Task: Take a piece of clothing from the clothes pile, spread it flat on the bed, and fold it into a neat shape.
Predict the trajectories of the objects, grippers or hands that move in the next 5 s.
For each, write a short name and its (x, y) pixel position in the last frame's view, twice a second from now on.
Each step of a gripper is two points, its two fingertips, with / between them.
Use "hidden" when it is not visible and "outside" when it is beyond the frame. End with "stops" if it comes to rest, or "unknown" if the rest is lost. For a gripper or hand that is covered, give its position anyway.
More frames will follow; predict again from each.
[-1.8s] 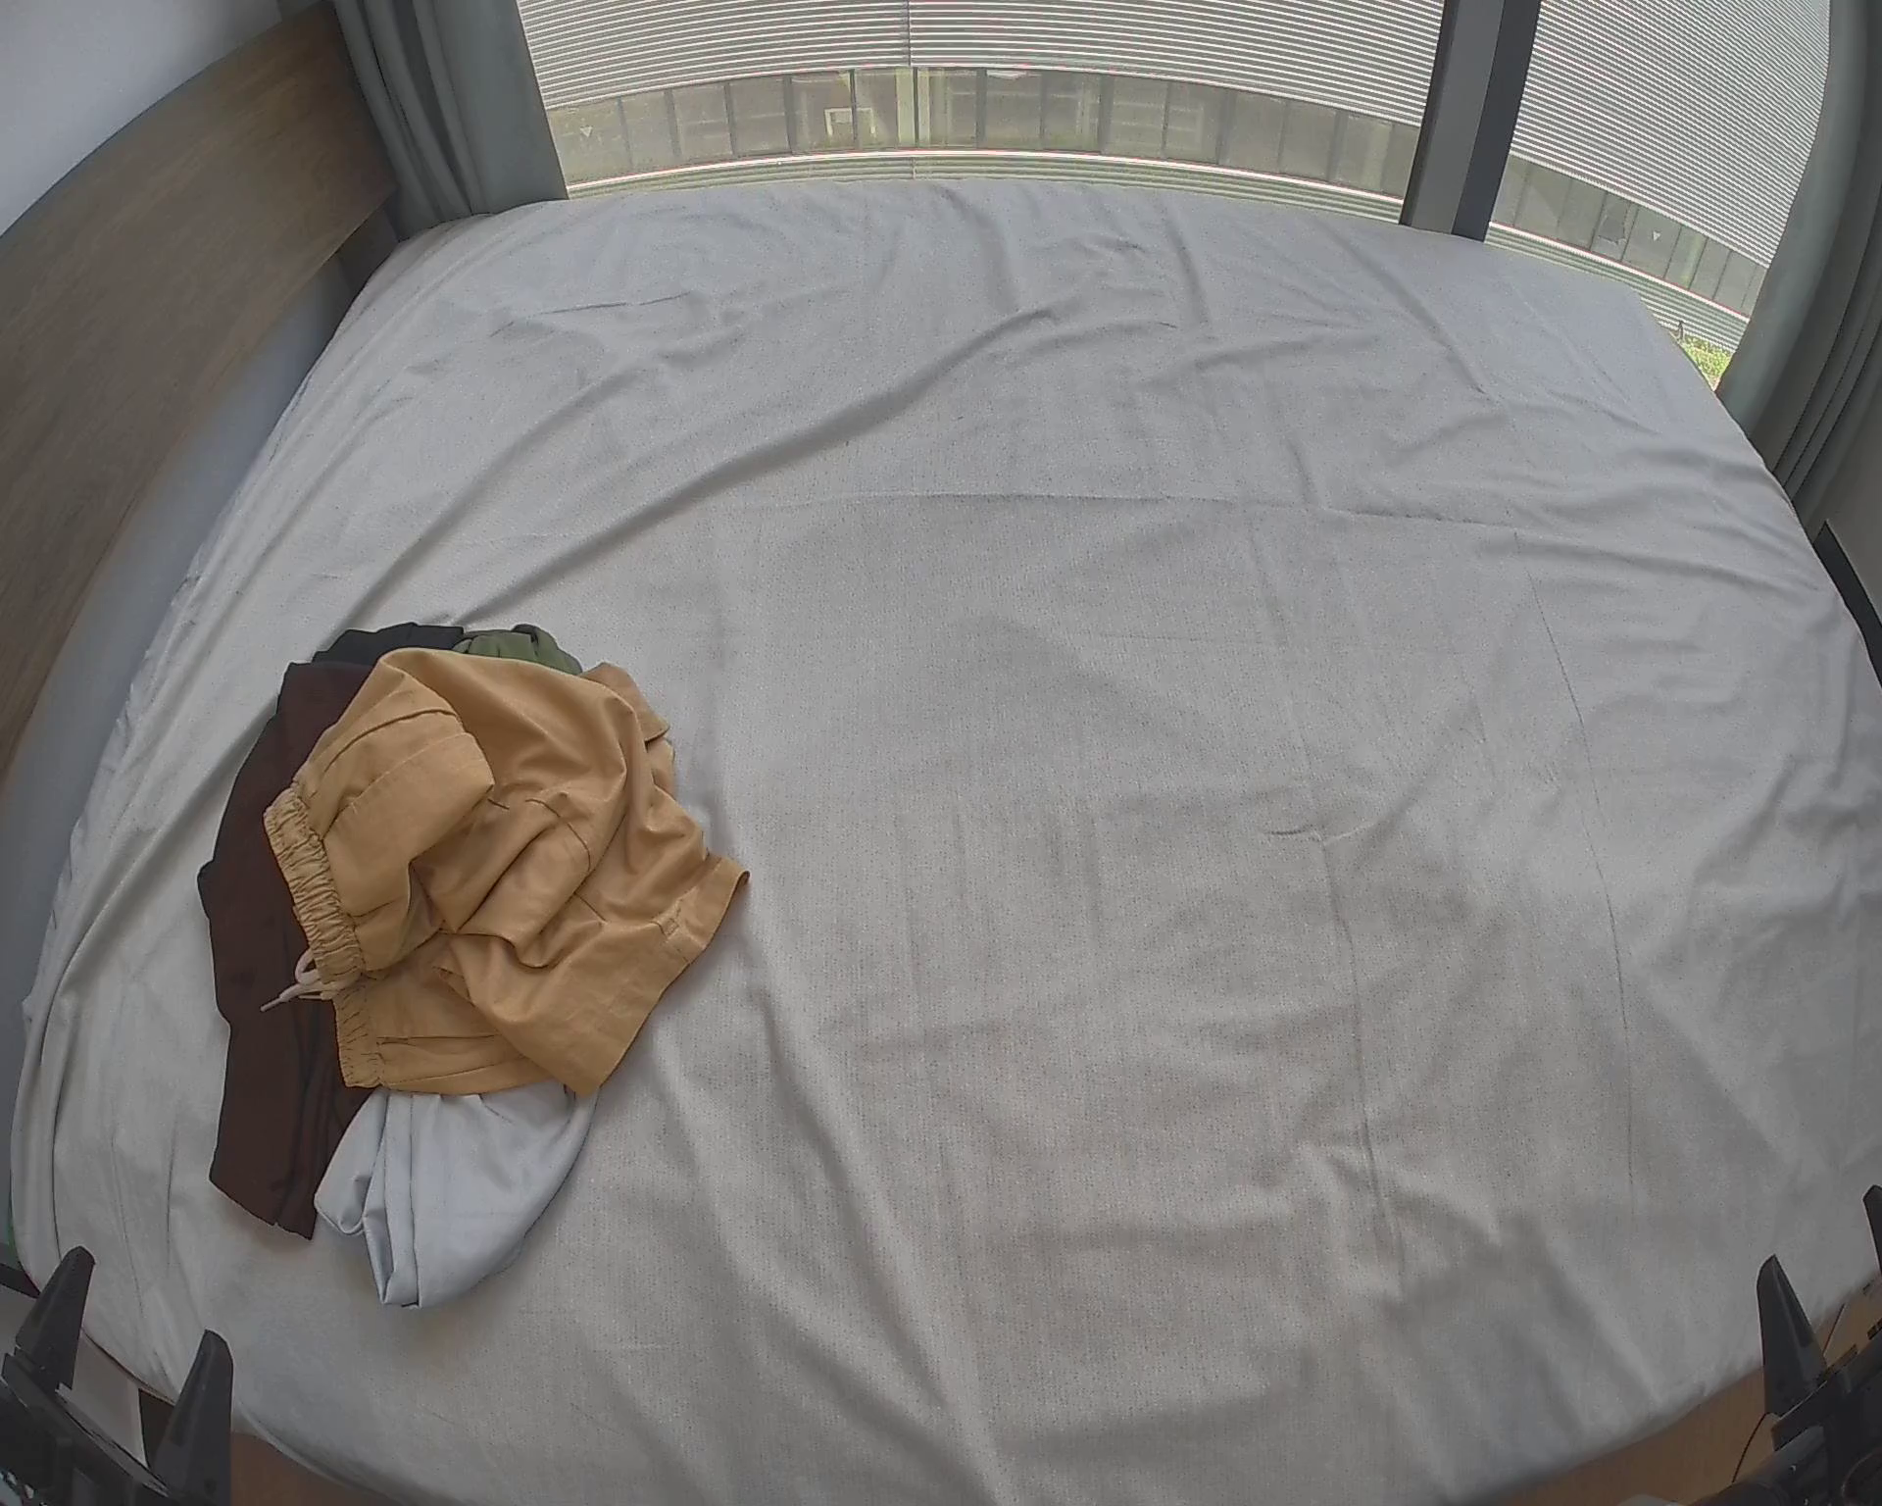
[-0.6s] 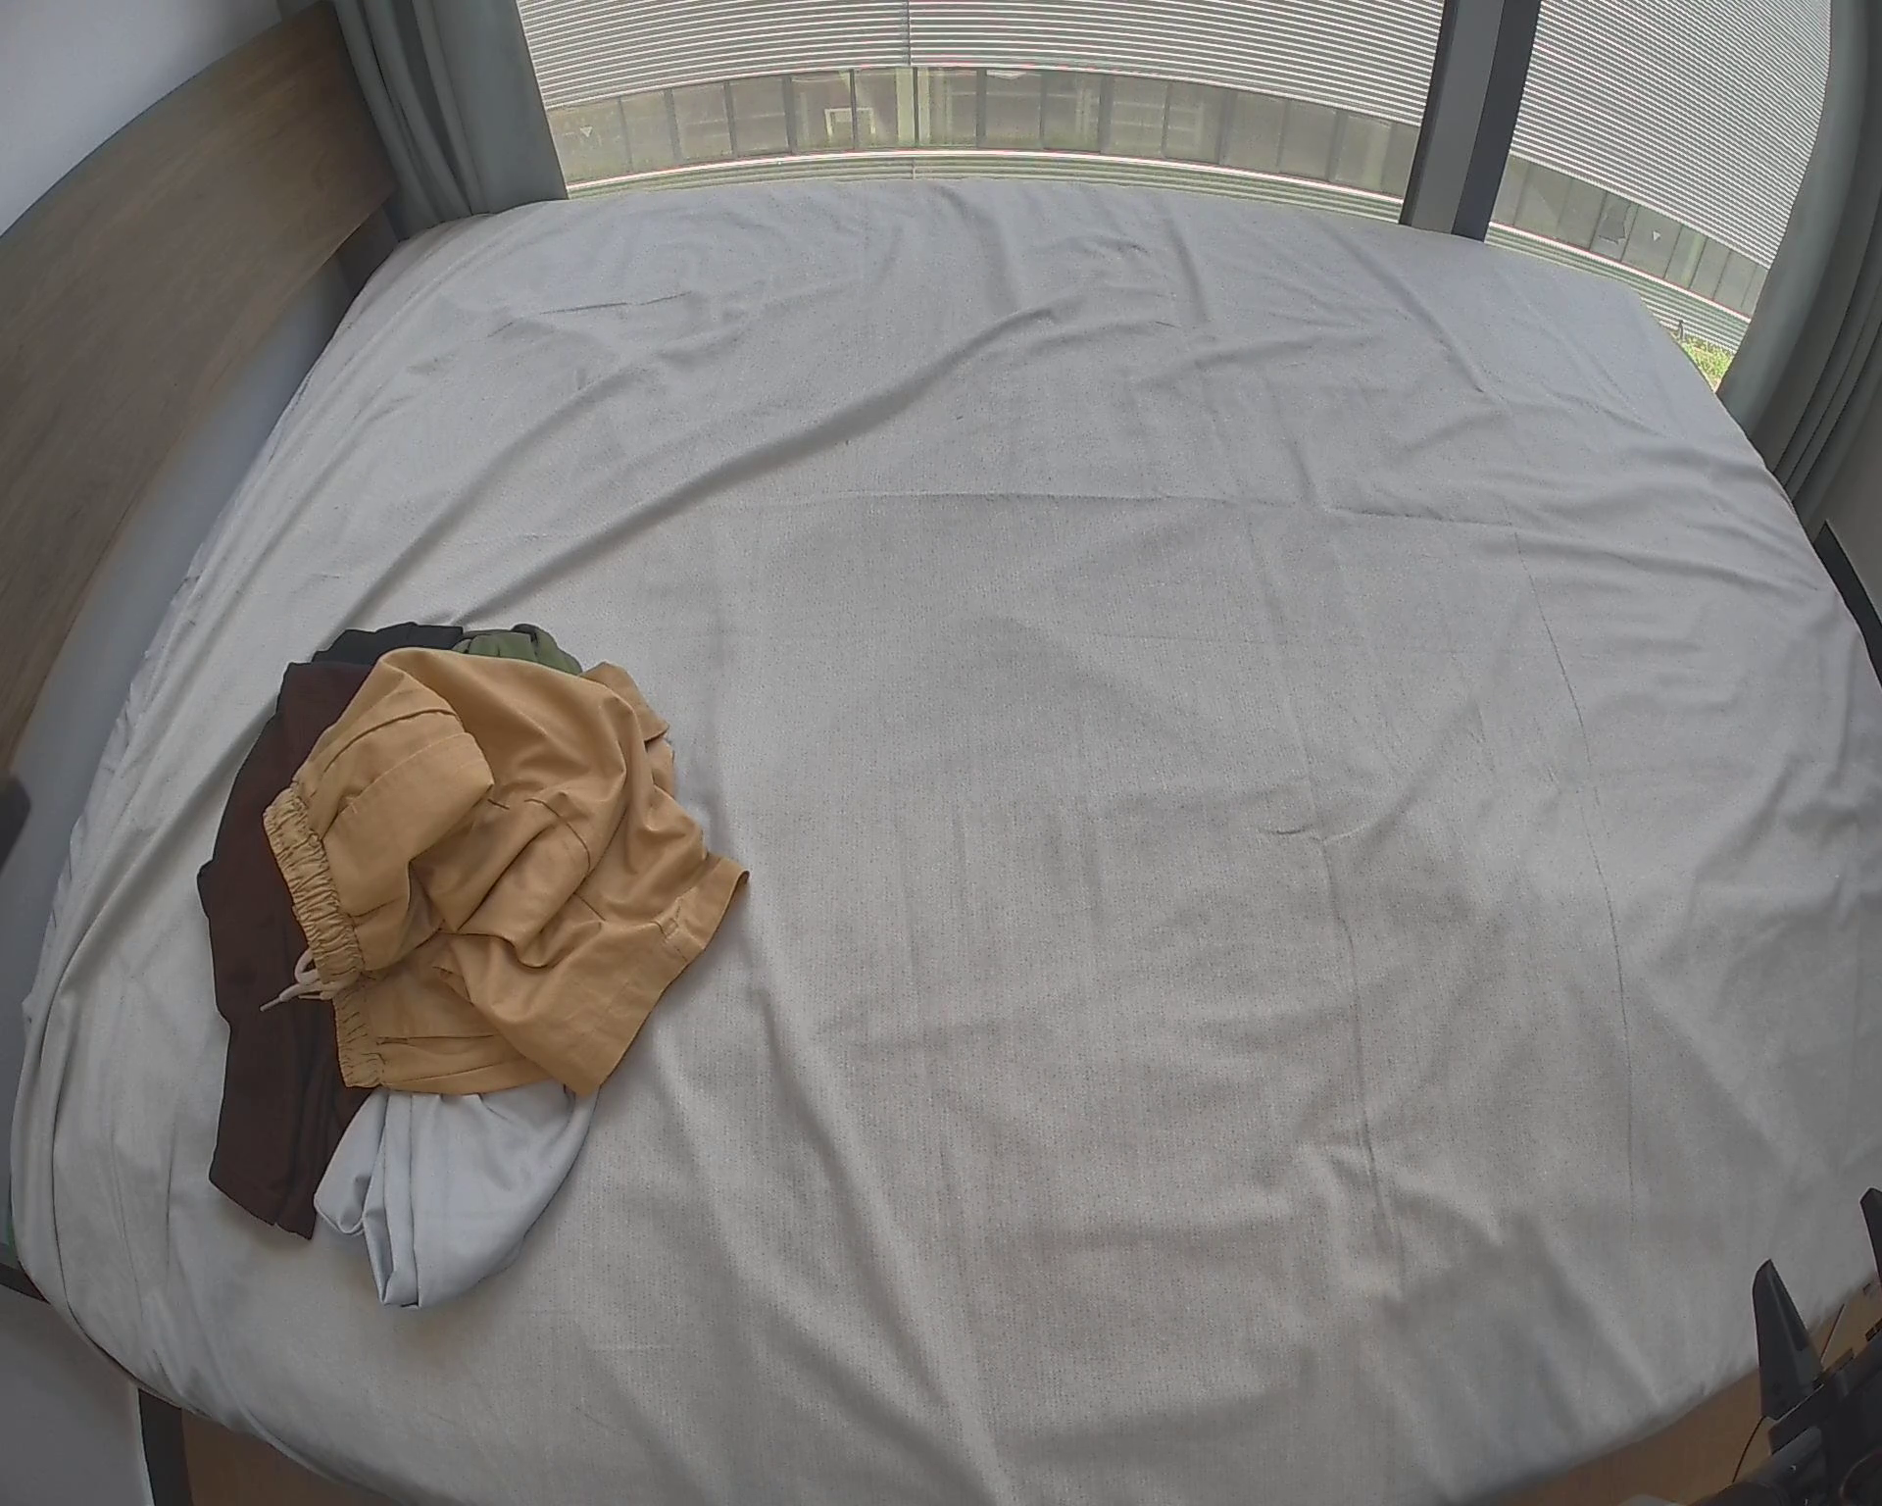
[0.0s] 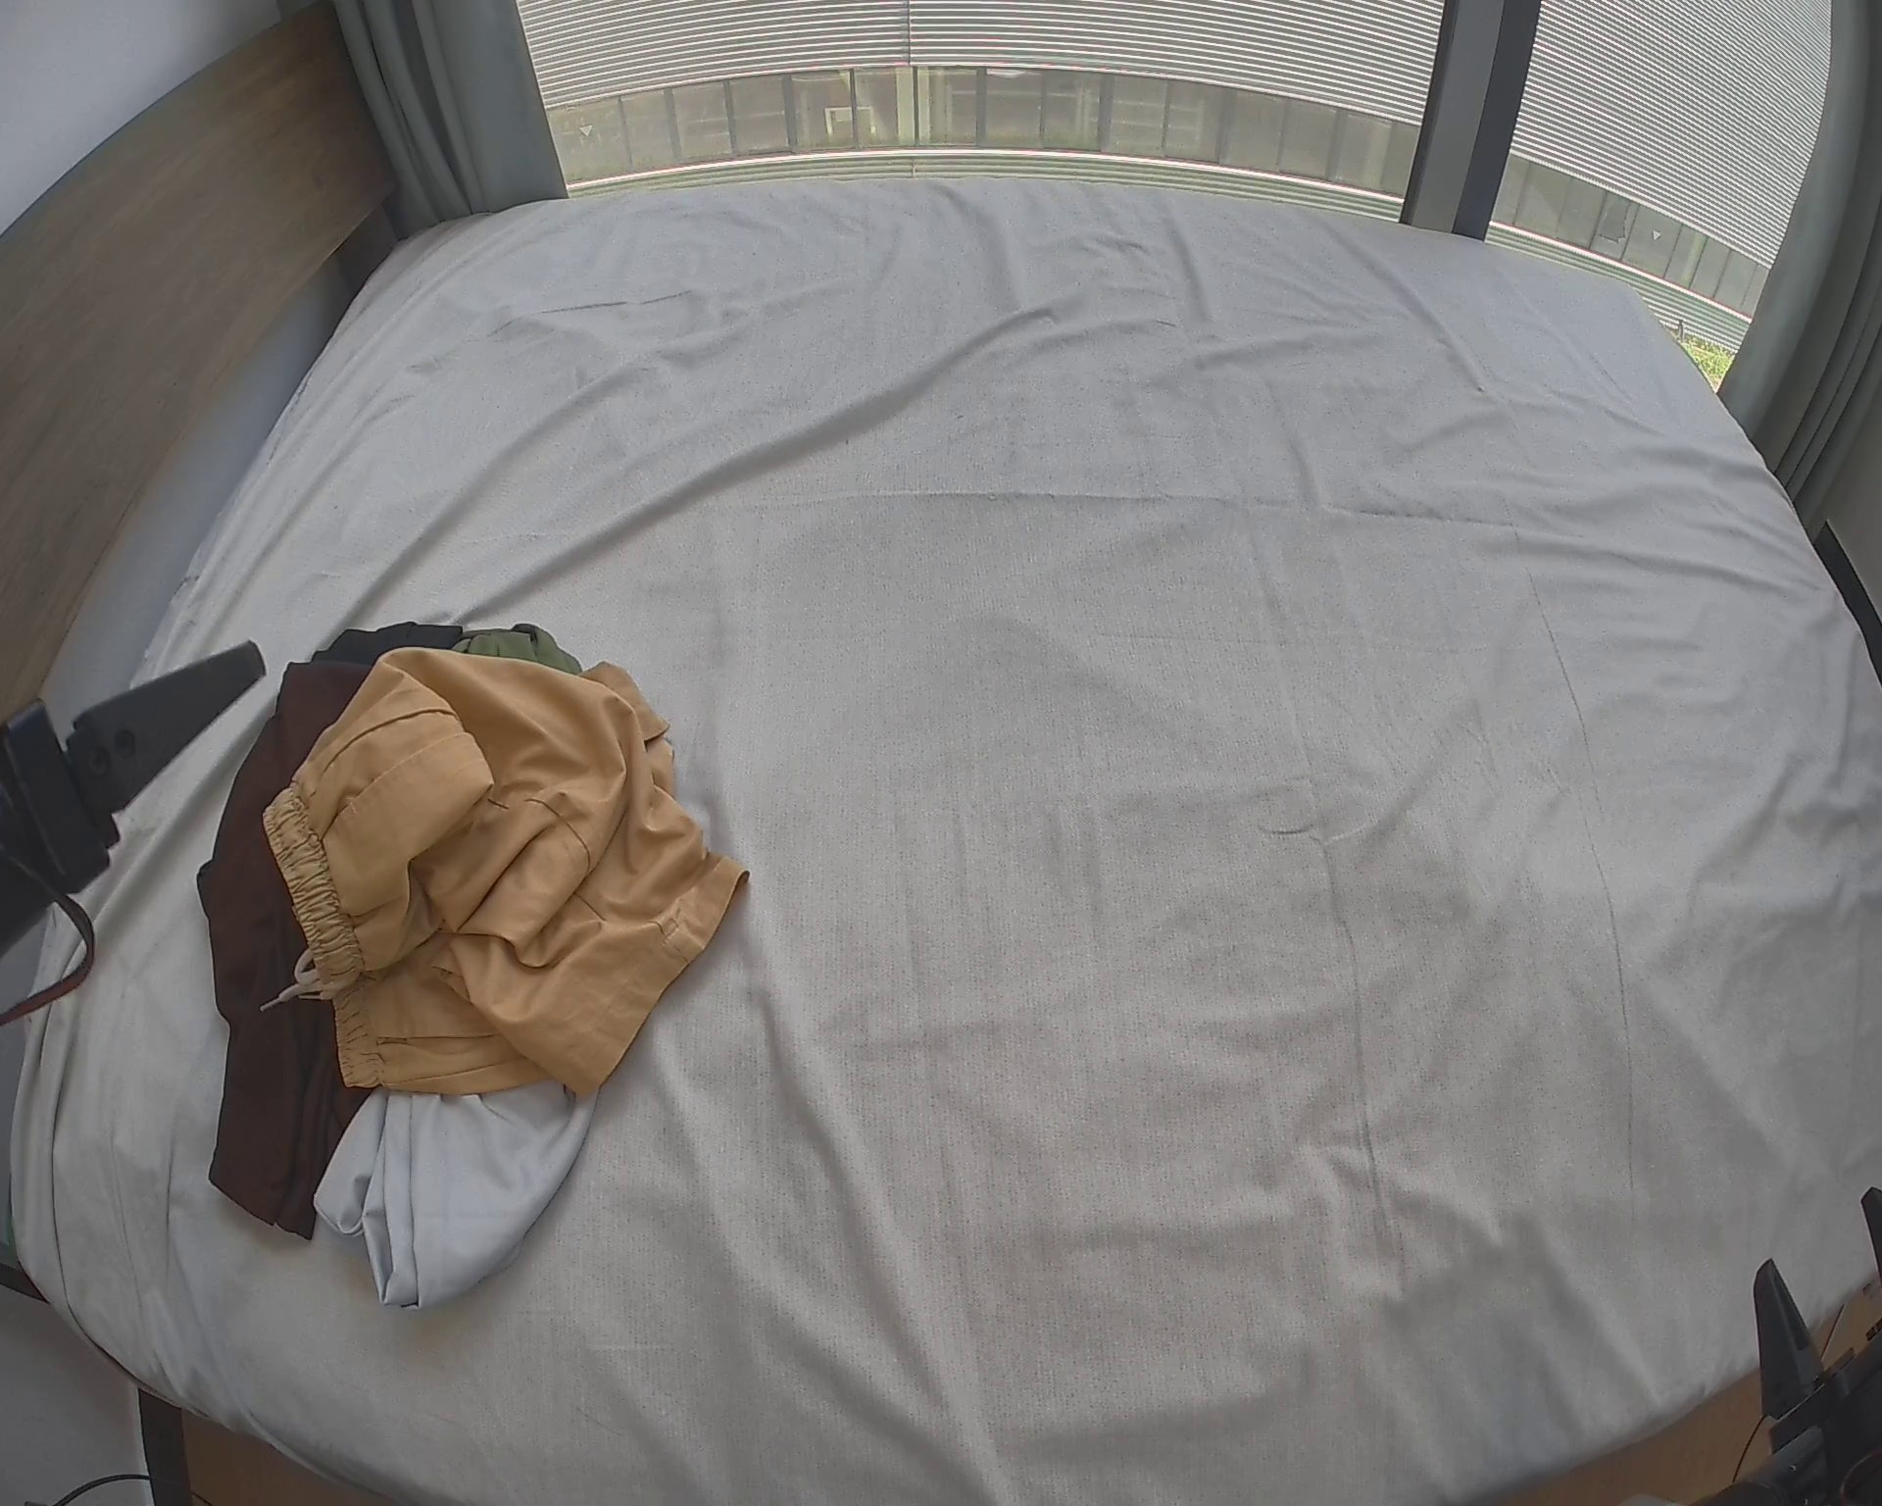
tan drawstring shorts: (500, 874) (500, 874) (500, 874) (500, 874) (503, 868) (506, 868) (509, 868) (512, 863) (522, 854) (552, 832) (579, 813)
robot's left gripper: (162, 705)/(243, 650) (242, 789)/(336, 738) (273, 870)/(363, 812) (277, 893)/(366, 834) (315, 813)/(391, 727) (349, 799)/(428, 719) (385, 796)/(463, 713) (425, 769)/(433, 761) (500, 703)/(505, 698) (564, 612)/(568, 608) (574, 608)/(579, 603)

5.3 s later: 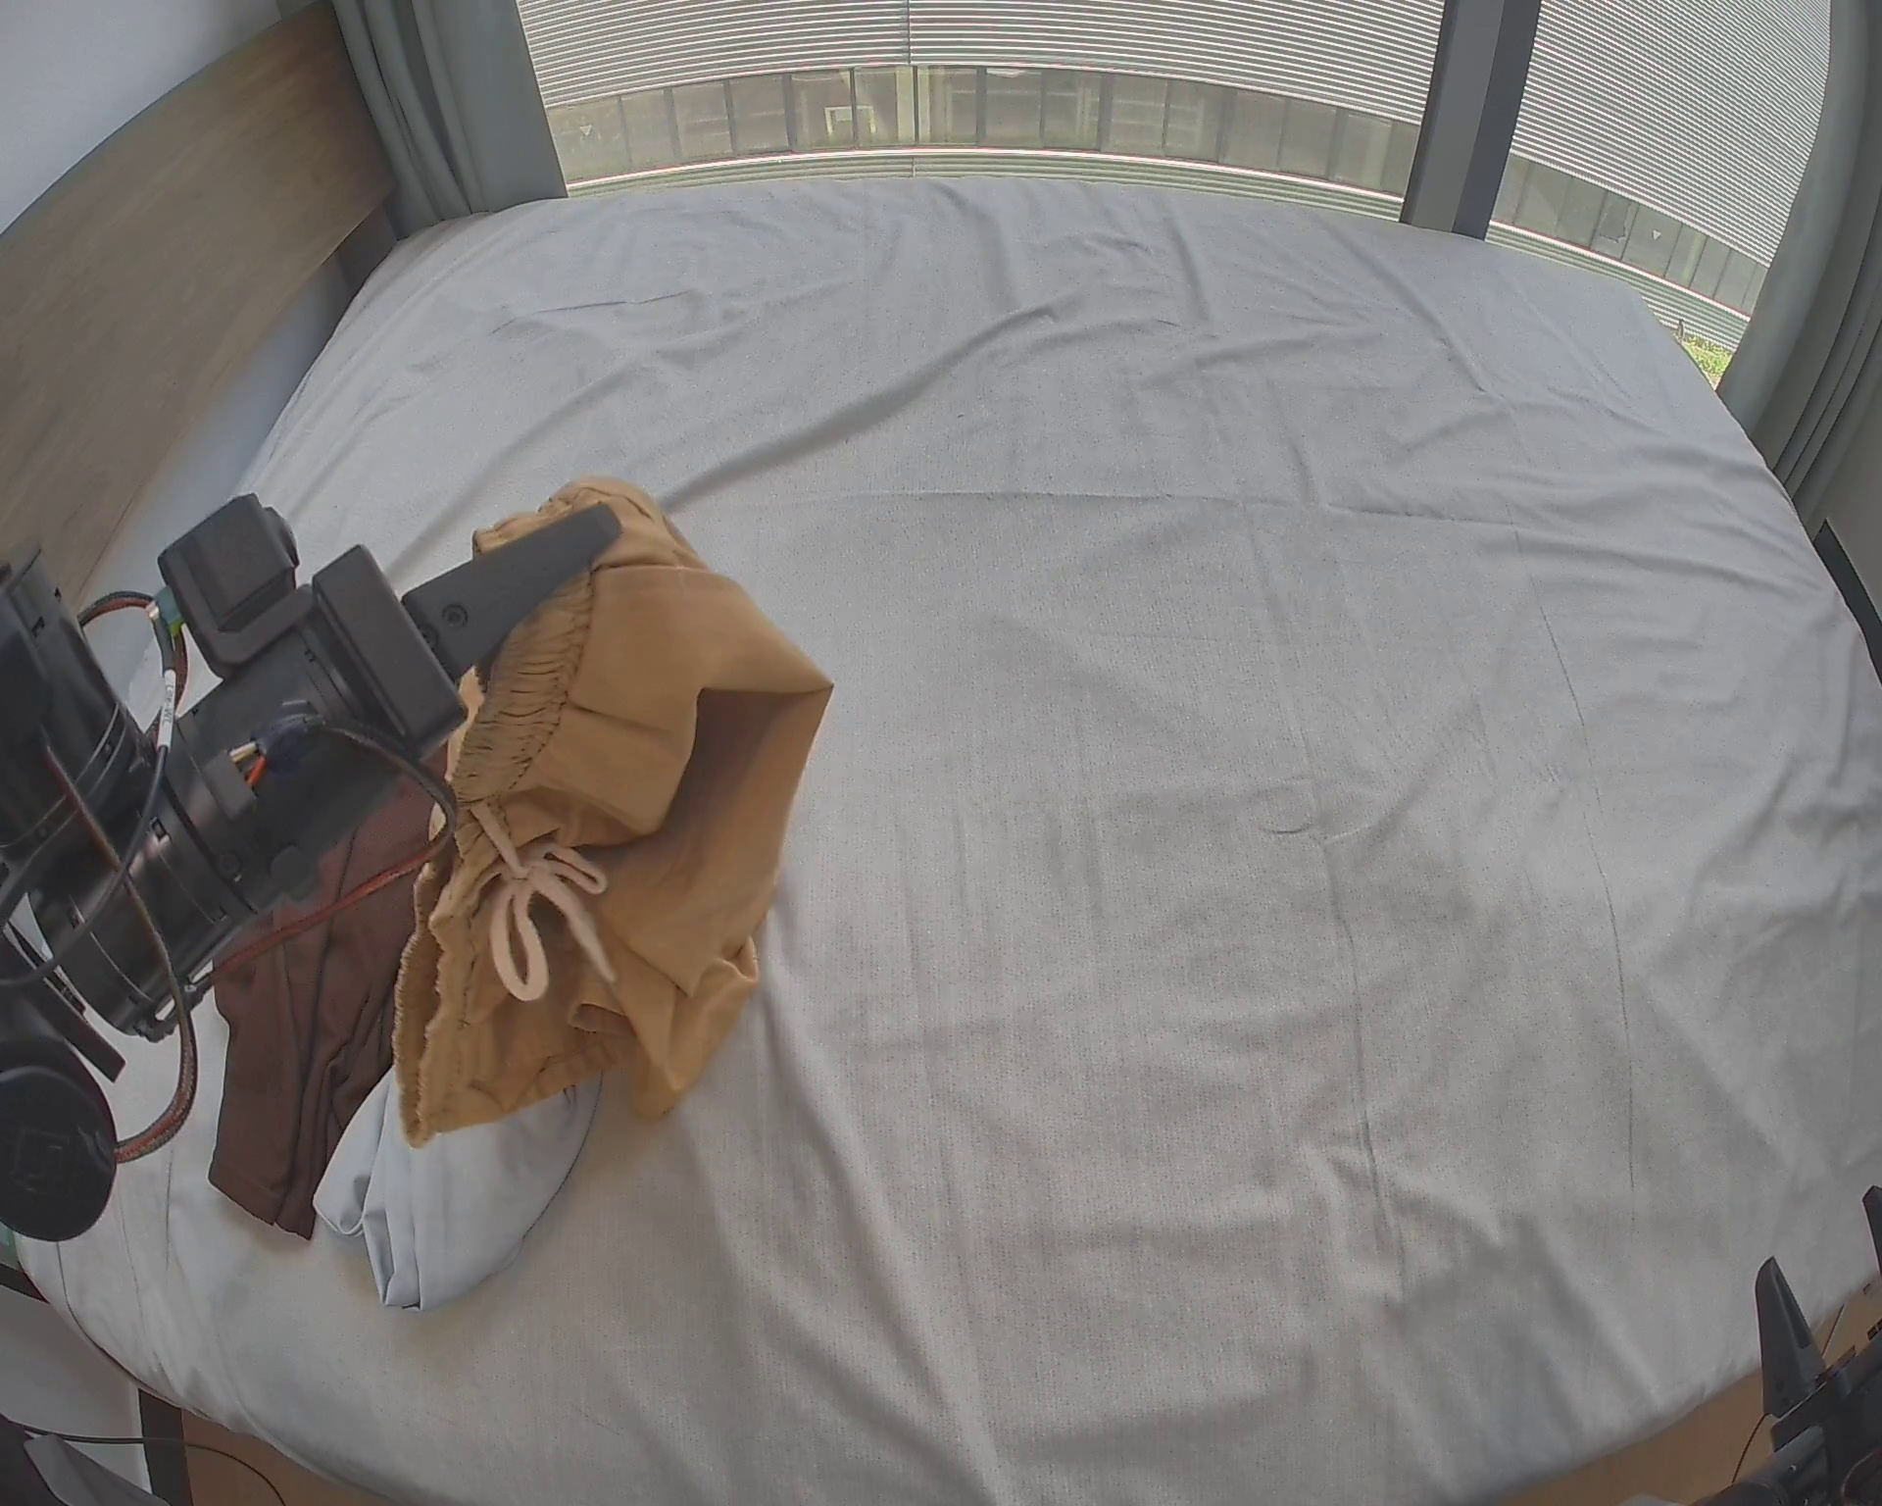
tan drawstring shorts: (597, 800) (646, 783) (668, 777) (758, 737) (867, 688) (953, 629) (989, 594) (988, 645) (956, 662) (939, 699) (935, 711)
robot's left gripper: (598, 522)/(603, 517) (626, 487)/(630, 481) (632, 472)/(636, 466) (706, 382)/(712, 375) (927, 262)/(937, 256) (1031, 159)/(1040, 152) (1009, 49)/(1018, 39) (965, 218)/(974, 210) (874, 223)/(882, 214) (841, 301)/(848, 295) (834, 319)/(841, 313)
robot's right gripper: (1778, 1253)/(1874, 1186) (1778, 1253)/(1874, 1186) (1778, 1253)/(1874, 1186) (1778, 1252)/(1874, 1186) (1778, 1253)/(1874, 1186) (1778, 1252)/(1875, 1186) (1778, 1252)/(1875, 1186) (1778, 1252)/(1875, 1186) (1777, 1253)/(1874, 1187) (1777, 1253)/(1874, 1186) (1856, 1184)/outside

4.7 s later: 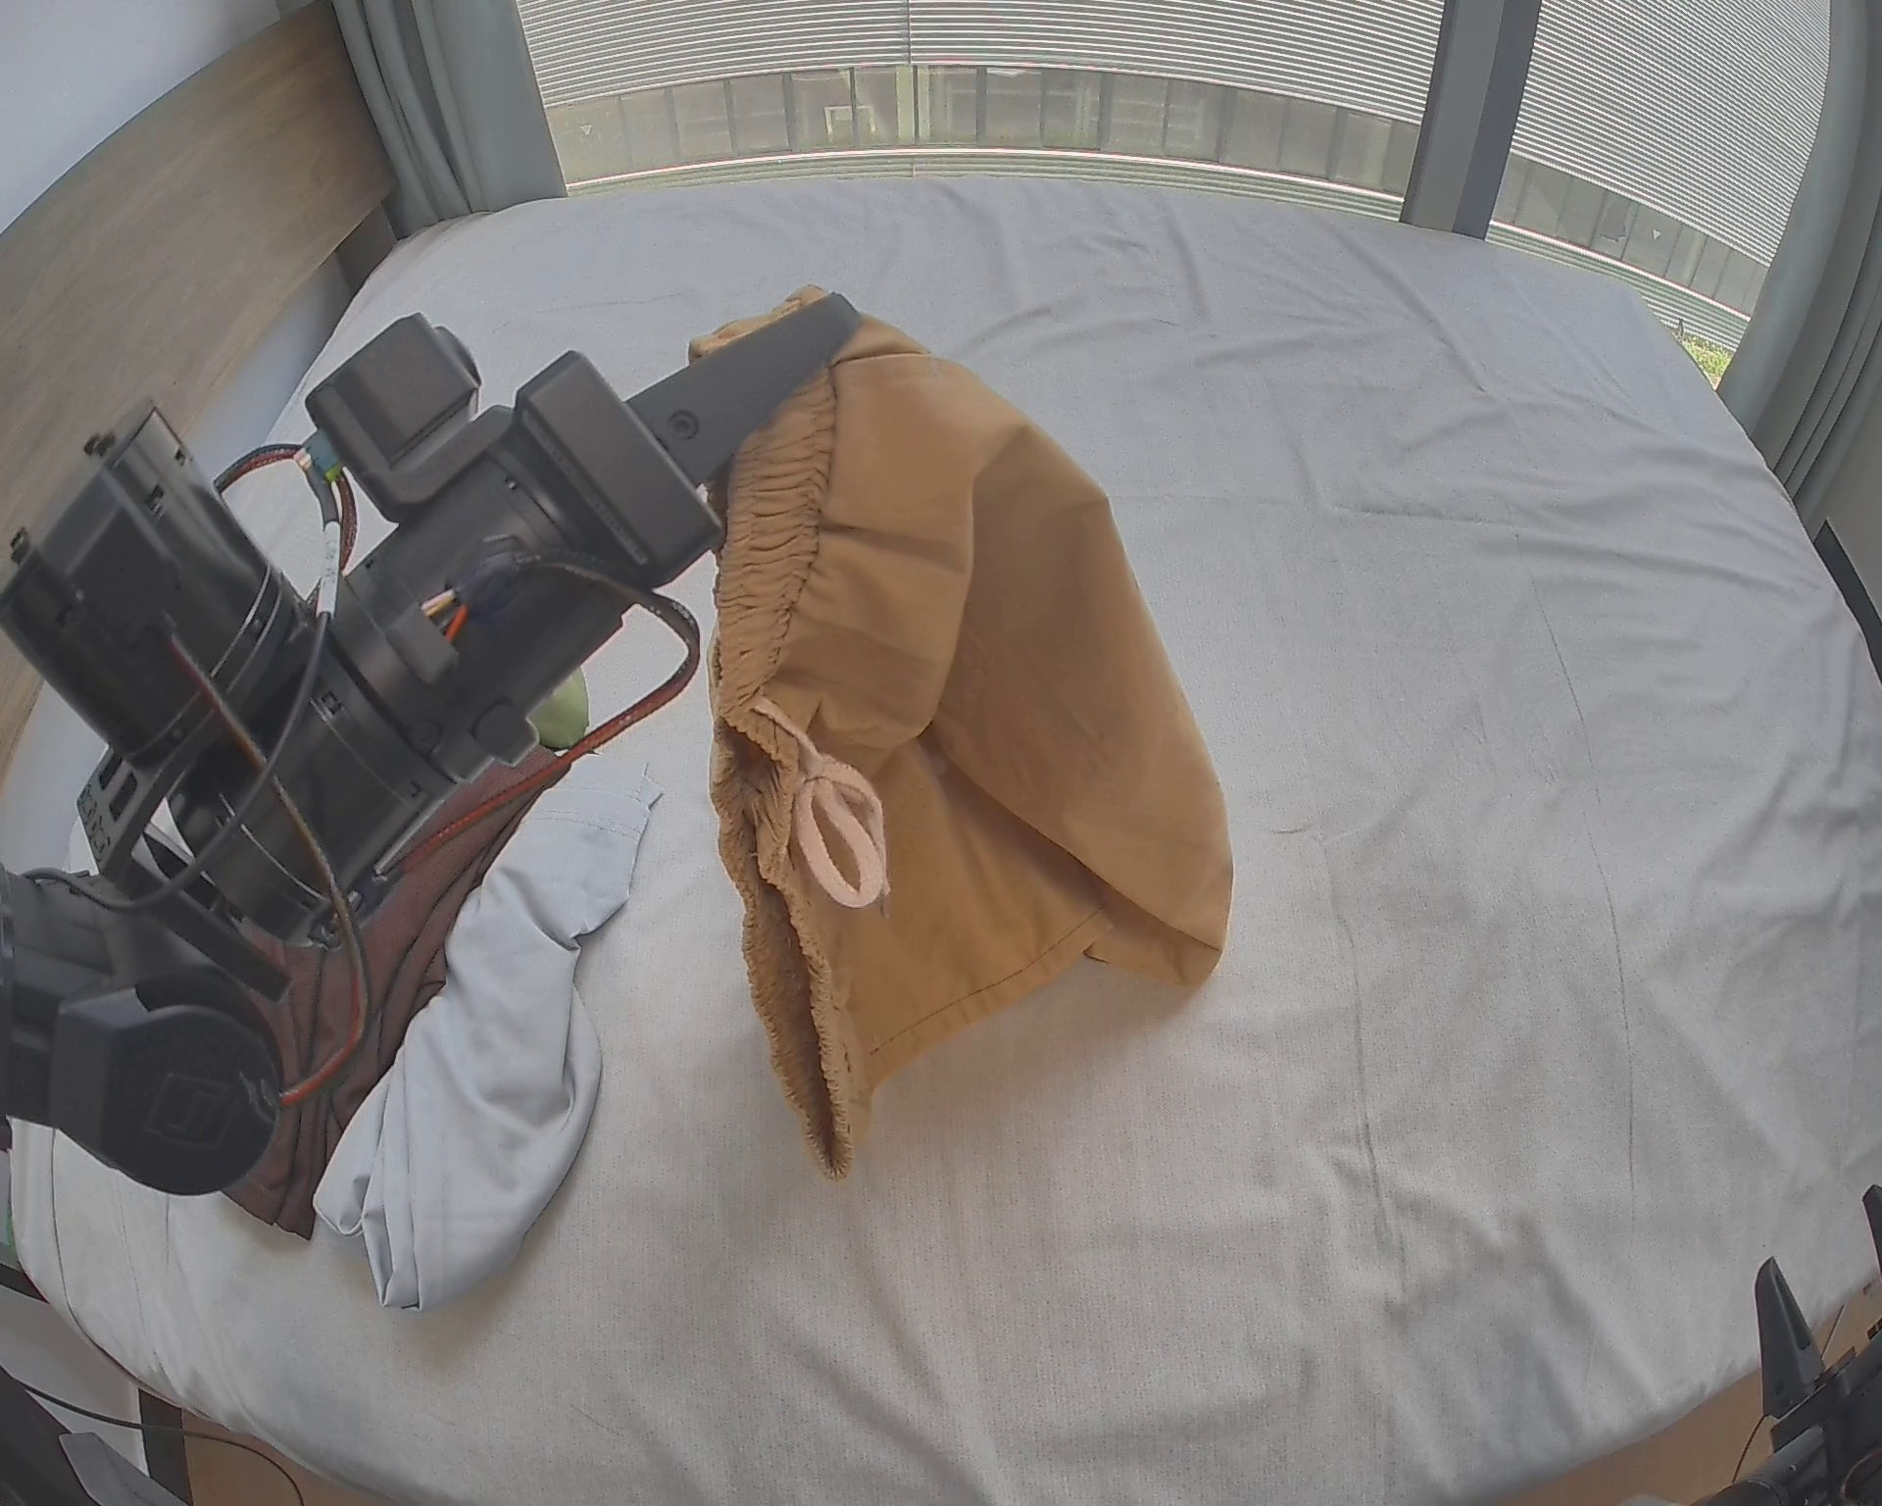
tan drawstring shorts: (935, 715) (935, 709) (932, 716) (928, 722) (908, 754) (879, 788) (879, 780) (885, 782) (906, 765) (926, 800) (923, 868)
robot's left gripper: (833, 310)/(840, 304) (828, 295)/(836, 289) (803, 224)/(809, 217) (805, 242)/(812, 235) (787, 396)/(794, 391) (766, 398)/(772, 394) (767, 386)/(774, 382) (777, 394)/(783, 389) (812, 402)/(819, 397) (784, 493)/(790, 486) (744, 593)/(749, 588)
robot's right gripper: (1777, 1253)/(1874, 1185) outside (1740, 825)/(1783, 827) (1417, 829)/(1499, 863) (1258, 903)/(1347, 951) (1202, 913)/(1292, 959) (1166, 877)/(1251, 934) (1202, 891)/(1205, 894) (1297, 801)/(1300, 804) (1394, 774)/(1397, 777) (1335, 976)/(1339, 977)

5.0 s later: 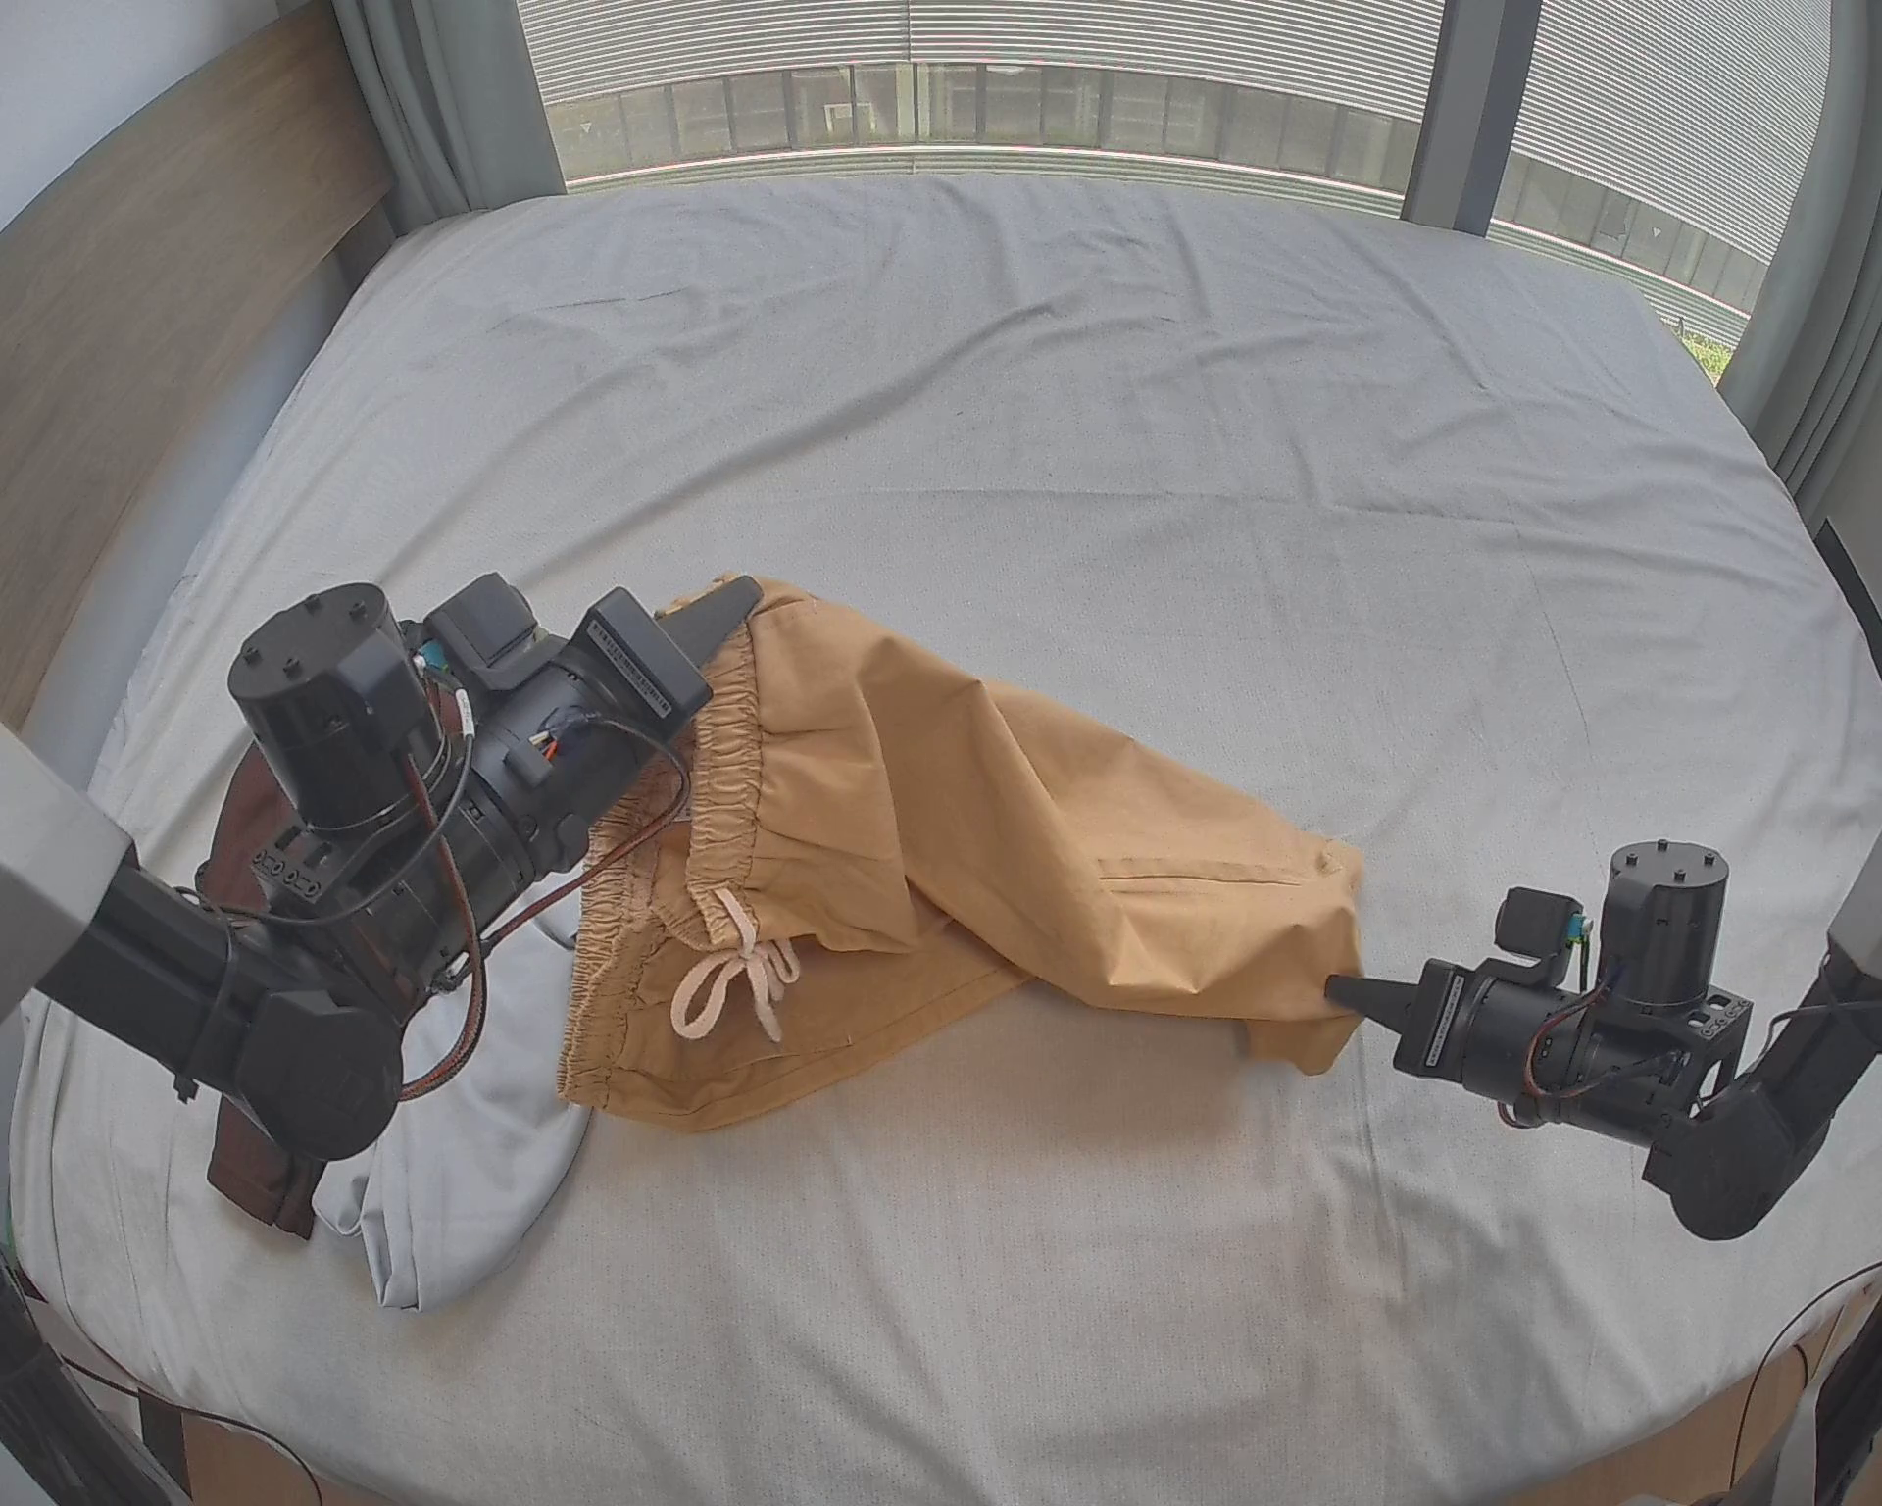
tan drawstring shorts: (923, 868) (929, 882) (932, 880) (930, 877) (926, 873) (923, 871) (923, 871) (928, 845) (929, 812) (943, 771) (963, 741)
robot's left gripper: (744, 593)/(749, 588) (750, 617)/(755, 612) (753, 614)/(758, 609) (750, 605)/(756, 601) (749, 604)/(754, 599) (750, 594)/(755, 590) (752, 596)/(757, 591) (747, 583)/(752, 578) (727, 497)/(732, 492) (742, 457)/(746, 452) (650, 431)/(654, 427)
robot's right gripper: (1335, 976)/(1339, 977) (1321, 946)/(1401, 973) (1310, 871)/(1381, 909) (1283, 830)/(1343, 877) (1291, 819)/(1332, 875) (1247, 829)/(1289, 880) (1254, 840)/(1276, 866) (1304, 806)/(1305, 809) (1330, 775)/(1331, 779) (1376, 664)/(1376, 668) (1471, 537)/(1470, 541)

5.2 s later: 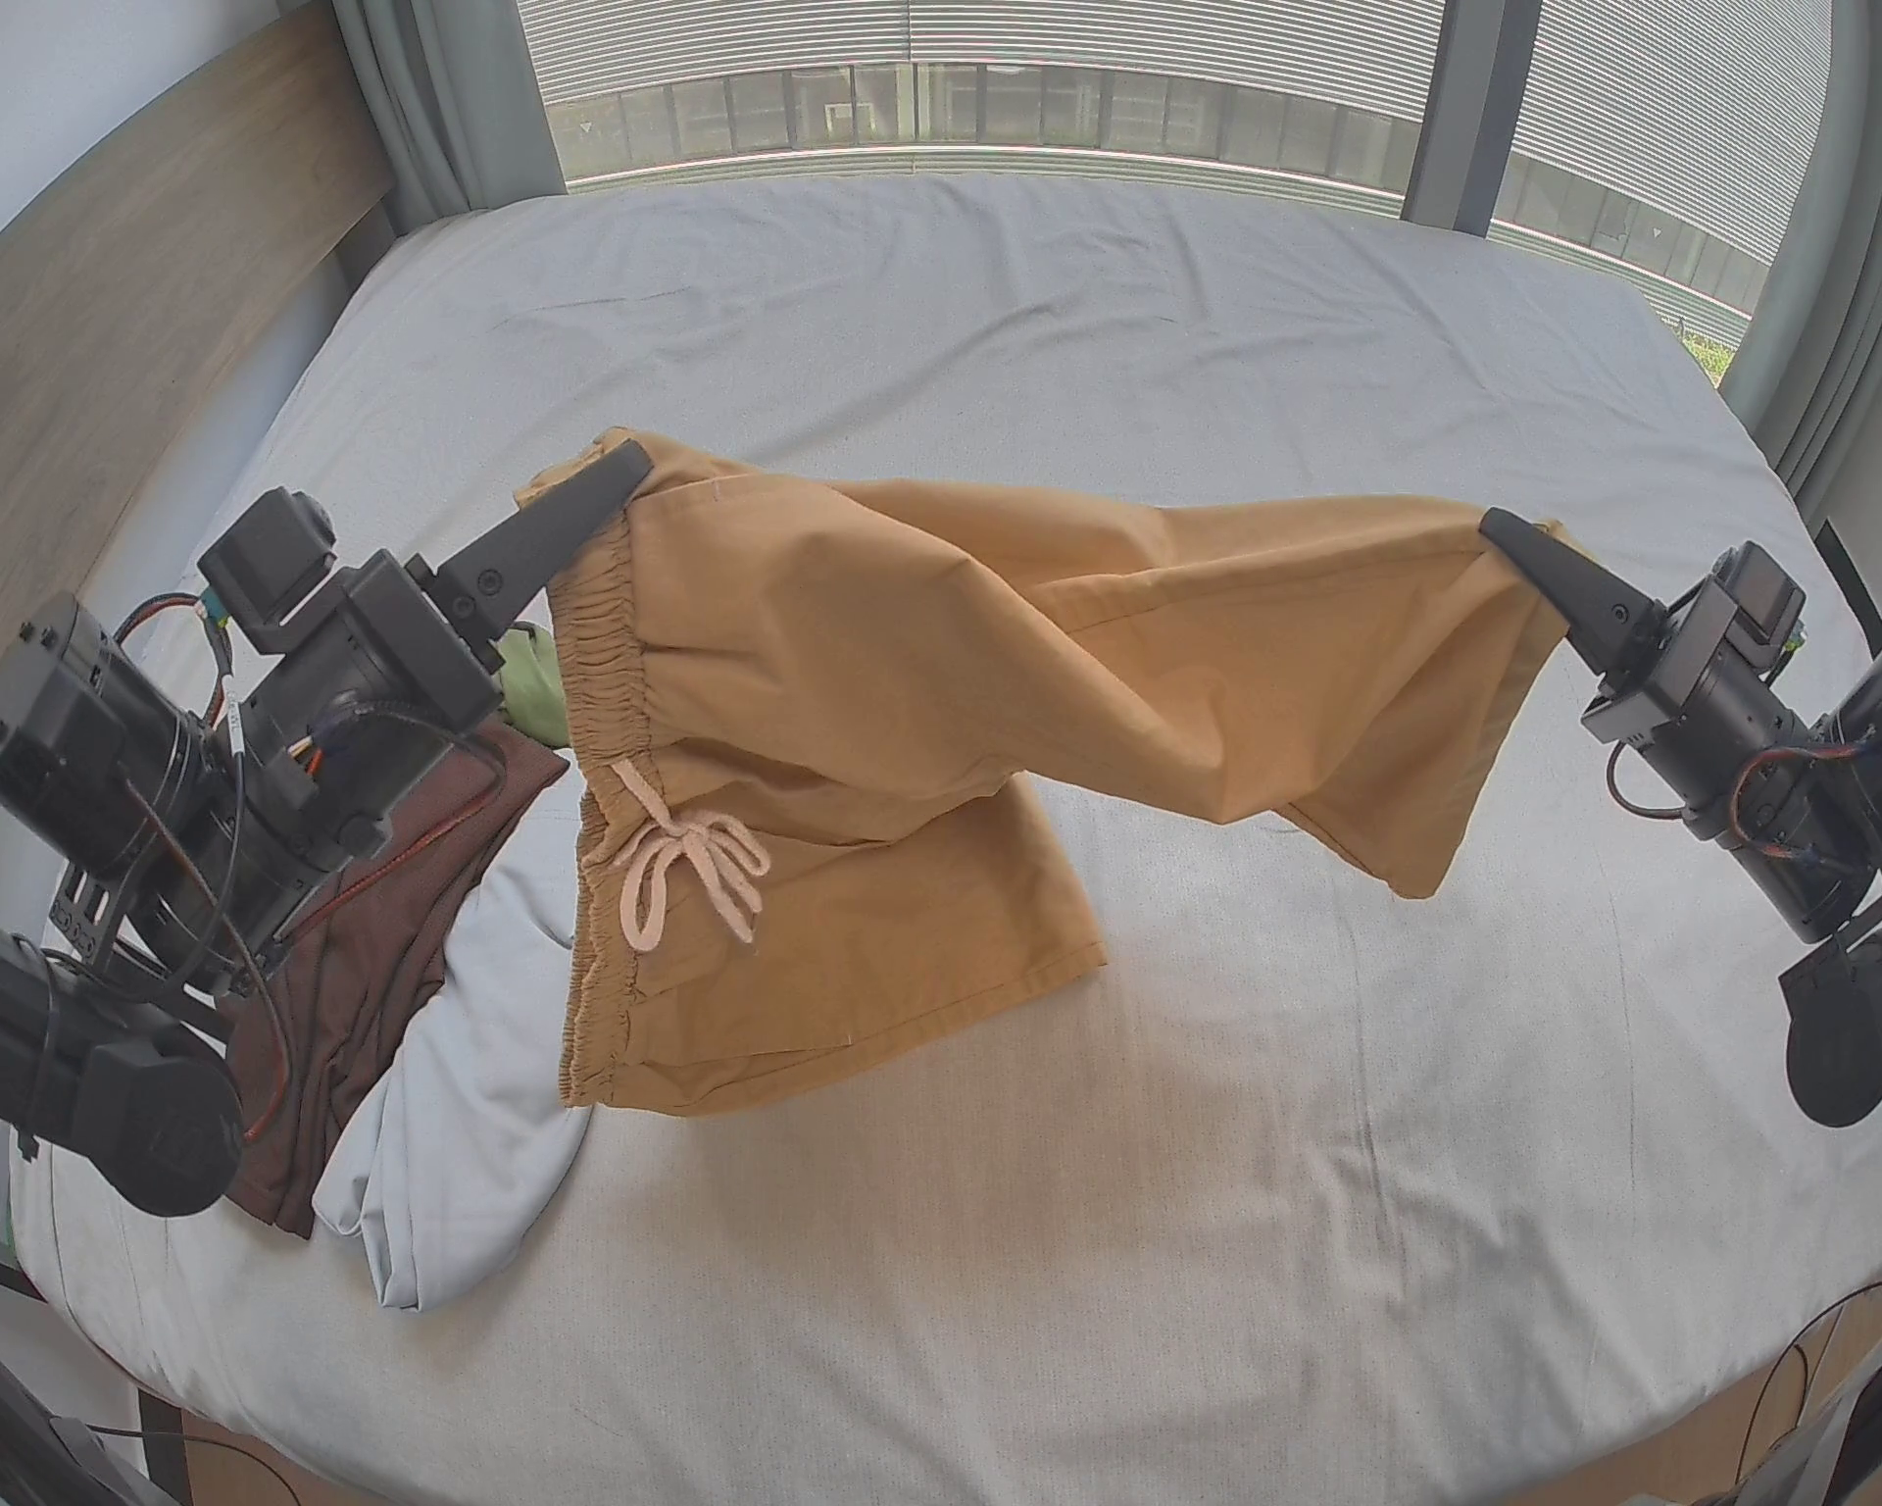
tan drawstring shorts: (970, 732) (982, 697) (991, 674) (994, 665) (994, 659) (994, 647) (984, 615) (989, 617) (995, 646) (982, 666) (970, 686)
robot's left gripper: (630, 456)/(633, 453) (562, 443)/(565, 440) (521, 443)/(524, 440) (498, 443)/(501, 440) (474, 439)/(477, 436) (468, 423)/(471, 419) (442, 383)/(444, 379) (419, 357)/(421, 353) (476, 440)/(479, 436) (531, 436)/(534, 432) (579, 440)/(583, 436)
robot's right gripper: (1499, 508)/(1498, 512) (1570, 455)/(1569, 459) (1592, 443)/(1591, 447) (1611, 447)/(1610, 450) (1628, 440)/(1628, 444) (1632, 432)/(1631, 435) (1643, 409)/(1641, 412) (1672, 384)/(1671, 387) (1617, 431)/(1617, 434) (1539, 448)/(1539, 451) (1464, 466)/(1465, 469)

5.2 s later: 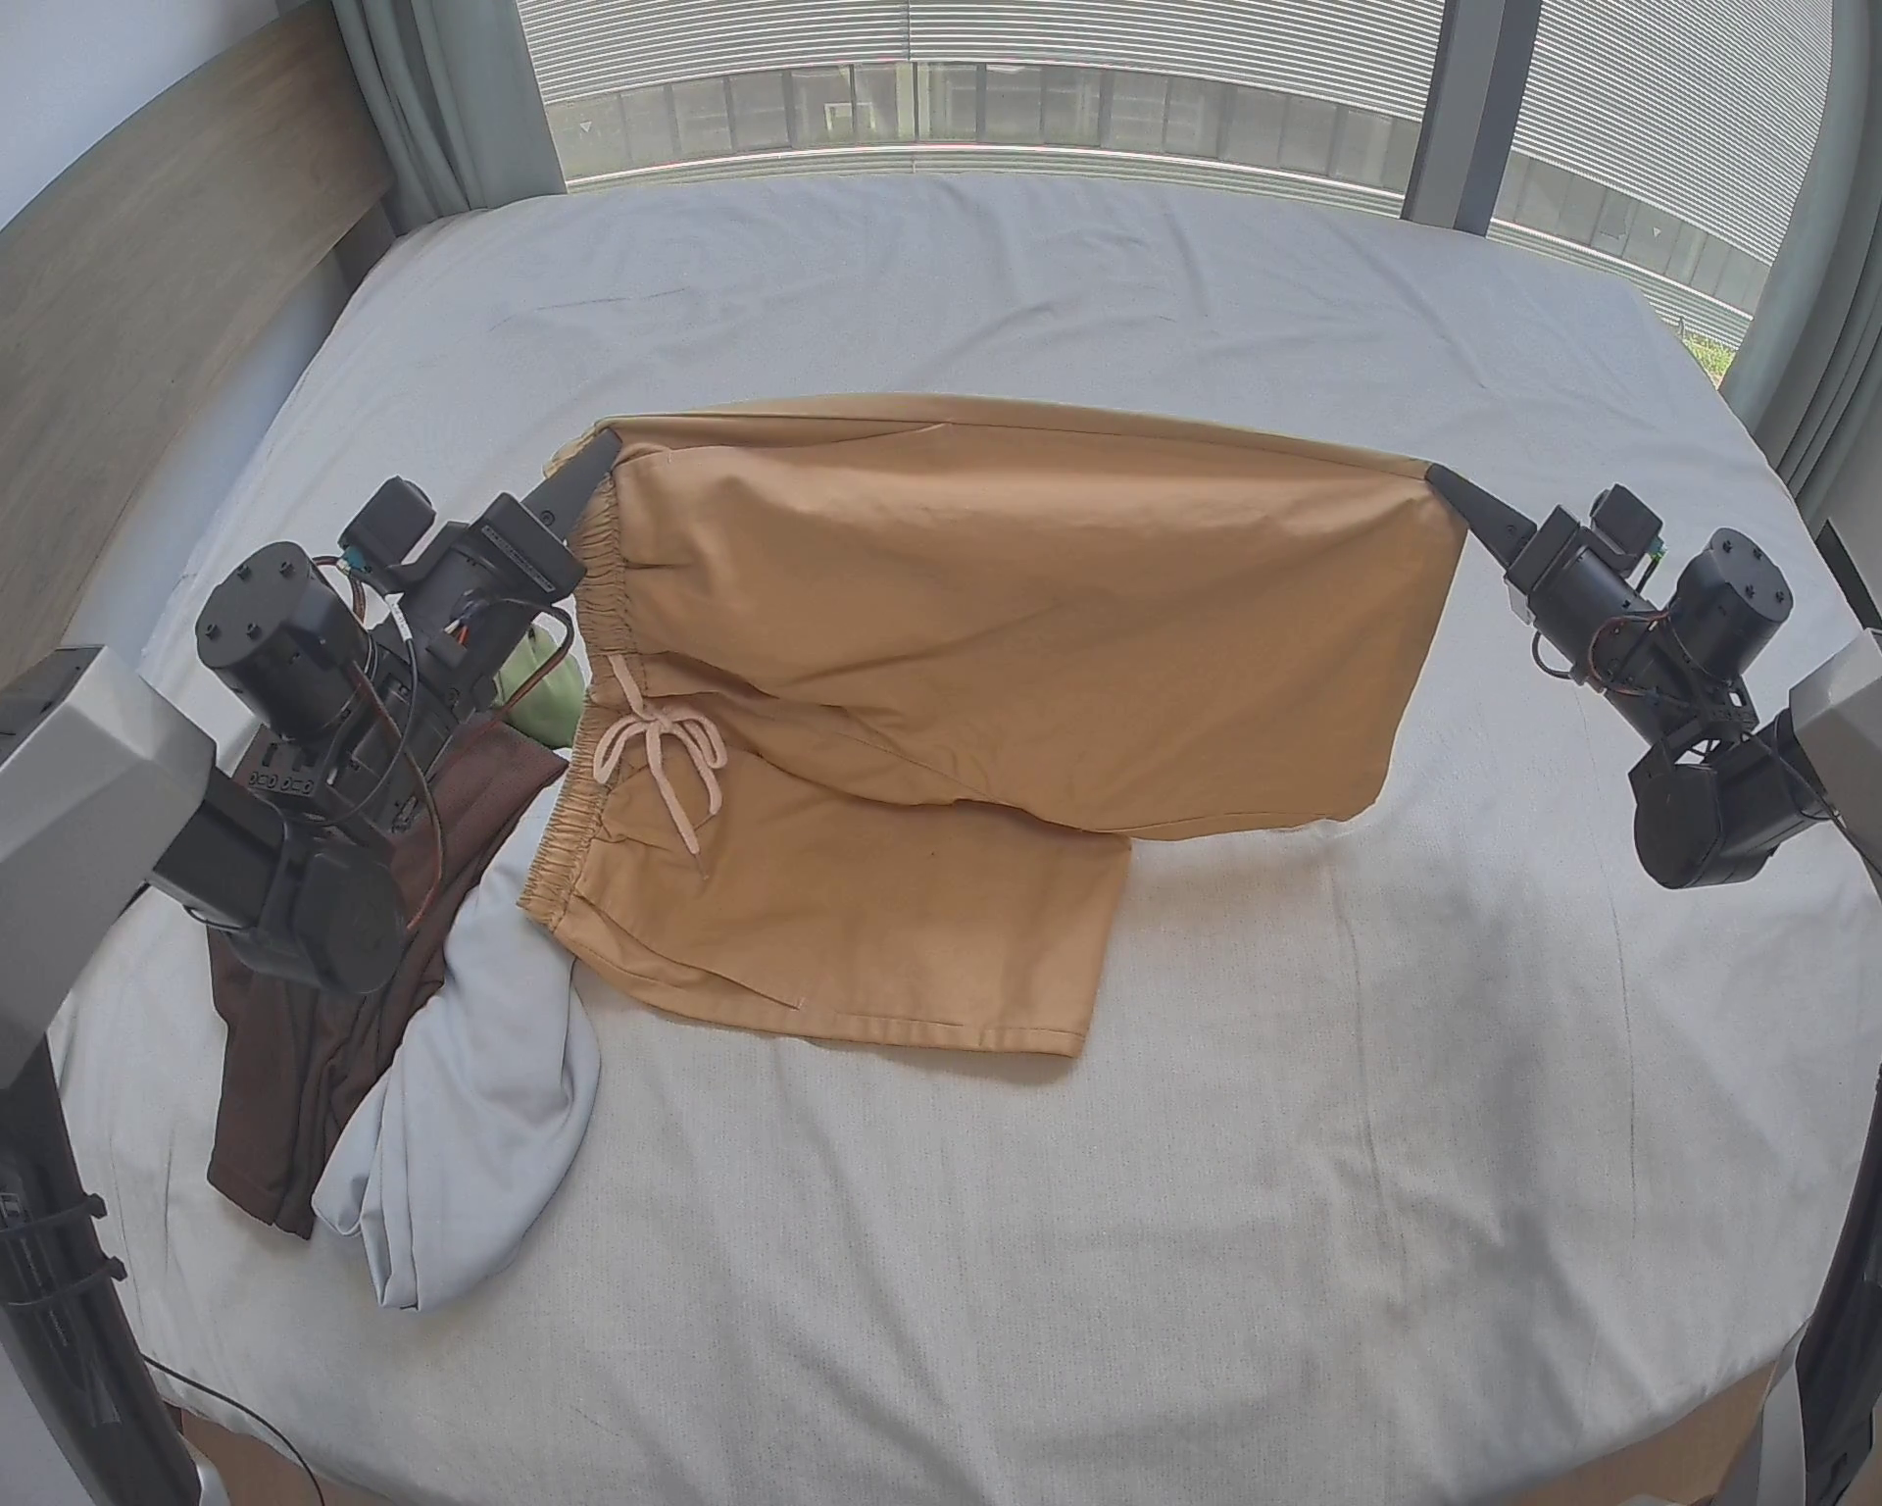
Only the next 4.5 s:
tan drawstring shorts: (965, 694) (955, 706) (941, 758) stops
robot's left gripper: (597, 443)/(602, 440) (620, 452)/(624, 449) (574, 469)/(644, 408) (565, 493)/(635, 430) (569, 706)/(642, 674) (574, 795)/(651, 782) (606, 834)/(693, 838) stops
robot's right gripper: (1442, 467)/(1443, 470) (1423, 483)/(1424, 485) (1401, 449)/(1418, 481) (1390, 522)/(1416, 569) (1276, 677)/(1316, 704) (1161, 842)/(1214, 851) (1074, 933)/(1144, 926) (1042, 969)/(1128, 954) (1013, 965)/(1113, 951) (1011, 953)/(1079, 944)

